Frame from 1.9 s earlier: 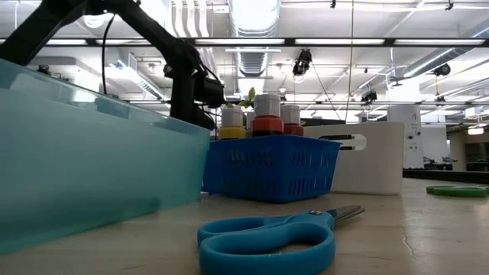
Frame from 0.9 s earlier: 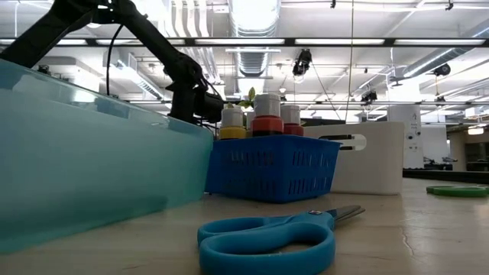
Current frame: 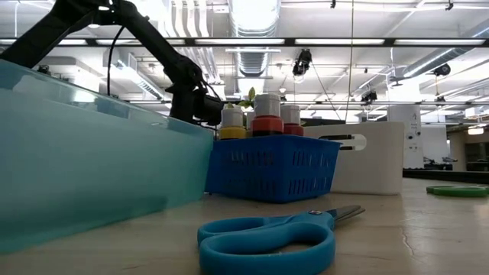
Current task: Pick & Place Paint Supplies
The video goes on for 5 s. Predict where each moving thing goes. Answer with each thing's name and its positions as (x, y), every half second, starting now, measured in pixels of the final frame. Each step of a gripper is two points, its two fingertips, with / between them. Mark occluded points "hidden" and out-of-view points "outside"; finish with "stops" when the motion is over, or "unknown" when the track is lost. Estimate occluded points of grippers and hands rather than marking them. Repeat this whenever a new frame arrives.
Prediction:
robot's left gripper: (169, 175)/(174, 177) (167, 176)/(170, 177) (165, 176)/(165, 176) (170, 153)/(170, 153) (180, 147)/(180, 147) (181, 172)/(179, 172) (179, 170)/(174, 171) (202, 163)/(196, 163) (196, 173)/(192, 174) (189, 181)/(184, 182) (184, 190)/(183, 191)

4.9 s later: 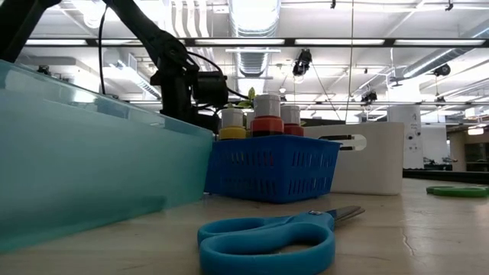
red-handled scissors: hidden hidden (187, 61) (288, 45) (328, 96) hidden hidden hidden hidden hidden hidden
robot's left gripper: (184, 190)/(181, 191) (173, 174)/(173, 174) (194, 59)/(194, 59) (299, 15)/(299, 15) (352, 69)/(352, 69) (355, 86)/(362, 78) (296, 4)/outside outside (231, 1)/outside outside outside
robot's right gripper: outside outside outside outside outside outside outside outside outside outside/(468, 181) outside/(485, 198)

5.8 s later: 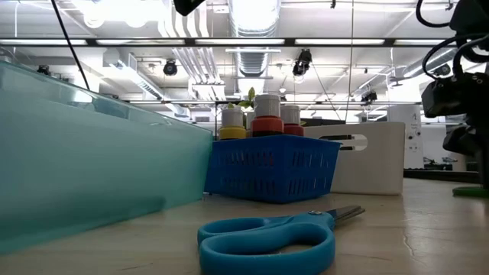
green-handled scissors: (478, 192) (471, 134) (371, 41) (361, 113) hidden hidden hidden hidden hidden hidden hidden
robot's right gripper: outside (487, 123)/(486, 124) (356, 26)/(356, 27) (353, 104)/(353, 104) (350, 120)/(350, 120) (344, 158)/(344, 158) (328, 128)/(323, 134) outside/(319, 19) outside outside outside

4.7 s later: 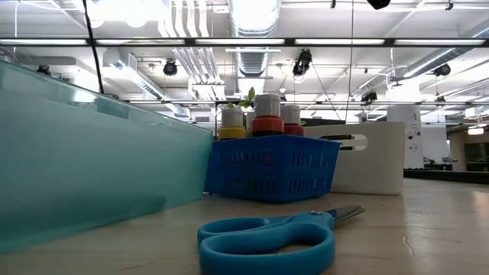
blue-handled scissors: (277, 239) (277, 239) (277, 239) (277, 239) (280, 242) (302, 242) (405, 214) (458, 266) stops
robot's left gripper: outside outside (349, 150)/(402, 121) (333, 203)/(380, 188) (314, 271)/(362, 267) outside (451, 192)/(452, 192) outside outside (483, 87)/outside (463, 165)/outside

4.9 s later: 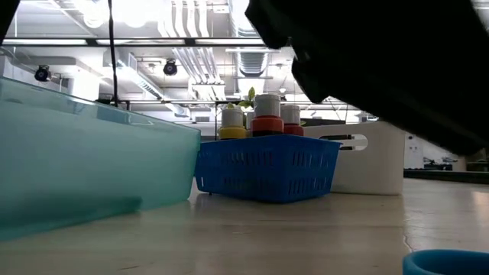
blue-handled scissors: (458, 266) (458, 266) (446, 266) (432, 262) (445, 257) (466, 254) stops
robot's left gripper: (477, 149)/outside (468, 204)/outside (451, 256)/outside outside outside outside outside outside outside outside outside

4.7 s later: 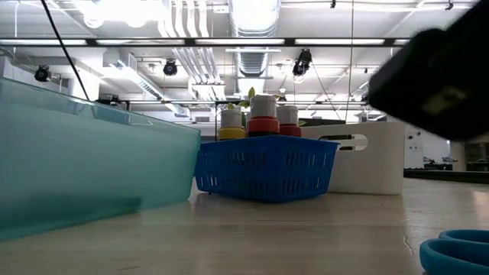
blue-handled scissors: (466, 254) (466, 254) (468, 253) (468, 227) (463, 165) (457, 103) (416, 53) (360, 97) hidden hidden hidden
robot's right gripper: outside outside outside outside outside outside (422, 15)/(421, 15) (325, 96)/(325, 96) (339, 140)/(339, 140) (330, 137)/(335, 139) (304, 76)/(316, 87)

